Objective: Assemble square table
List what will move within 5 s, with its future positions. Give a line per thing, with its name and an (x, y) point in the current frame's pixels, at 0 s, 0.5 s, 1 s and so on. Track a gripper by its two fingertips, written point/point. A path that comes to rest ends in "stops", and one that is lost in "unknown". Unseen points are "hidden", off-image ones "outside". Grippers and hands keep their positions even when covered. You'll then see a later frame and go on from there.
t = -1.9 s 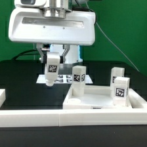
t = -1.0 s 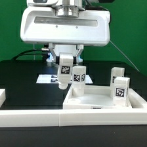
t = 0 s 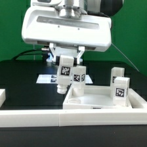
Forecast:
white table leg: (65, 74) (71, 75) (72, 76) (75, 80) (76, 83) (76, 86) (75, 89) (74, 89) stops
gripper: (59, 64)/(72, 65) (65, 66)/(78, 67) (65, 67)/(77, 68) (70, 73)/(83, 73) (70, 76)/(82, 76) (70, 81)/(82, 81) (69, 82)/(81, 83) (63, 82)/(87, 83) (60, 78)/(88, 79) (63, 79)/(91, 78) (61, 84)/(87, 81)

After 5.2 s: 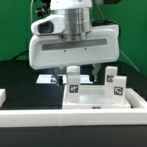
white table leg: (73, 89) (73, 89) (73, 89) (73, 89) (78, 90) (84, 91) (85, 92) stops
white square tabletop with legs: (95, 96) (95, 96) (95, 96) (96, 96) (100, 97) (104, 98) stops
gripper: (62, 85)/(89, 81) (60, 83)/(85, 80) (66, 82)/(78, 81) (66, 82)/(78, 81) (71, 82)/(82, 83) (78, 82)/(84, 84) (79, 82)/(85, 84) (74, 82)/(94, 85) (71, 84)/(98, 85) (73, 85)/(101, 84) (76, 85)/(96, 83)

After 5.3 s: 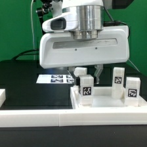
gripper: (79, 85)/(91, 84) (78, 85)/(91, 85) (79, 84)/(89, 86) (82, 84)/(87, 86) (77, 83)/(92, 87) (72, 84)/(98, 85) (70, 85)/(98, 84) (72, 86)/(98, 84) (79, 85)/(91, 84) (79, 85)/(91, 85) (82, 84)/(91, 86)

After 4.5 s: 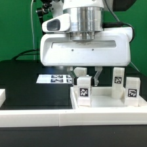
gripper: (79, 85)/(91, 85) (82, 84)/(91, 86) (84, 85)/(89, 87) (78, 84)/(96, 88) (76, 85)/(103, 86) (73, 86)/(101, 86) (73, 87)/(98, 85) (79, 86)/(91, 86) (80, 86)/(91, 87) (82, 86)/(90, 88) (84, 86)/(90, 88)

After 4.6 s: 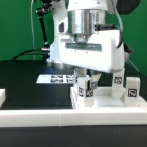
gripper: (83, 86)/(91, 88) (84, 86)/(90, 88) (78, 85)/(97, 89) (76, 87)/(103, 88) (75, 87)/(103, 87) (75, 87)/(99, 86) (81, 87)/(93, 87) (80, 87)/(93, 88) (80, 86)/(89, 88) (81, 86)/(87, 88) (78, 85)/(92, 90)

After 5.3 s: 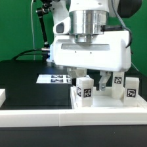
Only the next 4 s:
white table leg: (85, 93) (85, 93) (85, 93) (85, 93) (84, 93) (82, 93) (81, 92) (80, 92) (79, 92)
white square tabletop with legs: (105, 99) (105, 99) (105, 99) (105, 99) (104, 99) (103, 99) (103, 98) (102, 98) (102, 98)
gripper: (77, 86)/(100, 90) (75, 86)/(103, 87) (74, 87)/(101, 86) (71, 87)/(95, 86) (77, 87)/(89, 87) (75, 87)/(87, 88) (75, 85)/(86, 87) (70, 84)/(89, 88) (76, 74)/(99, 77)

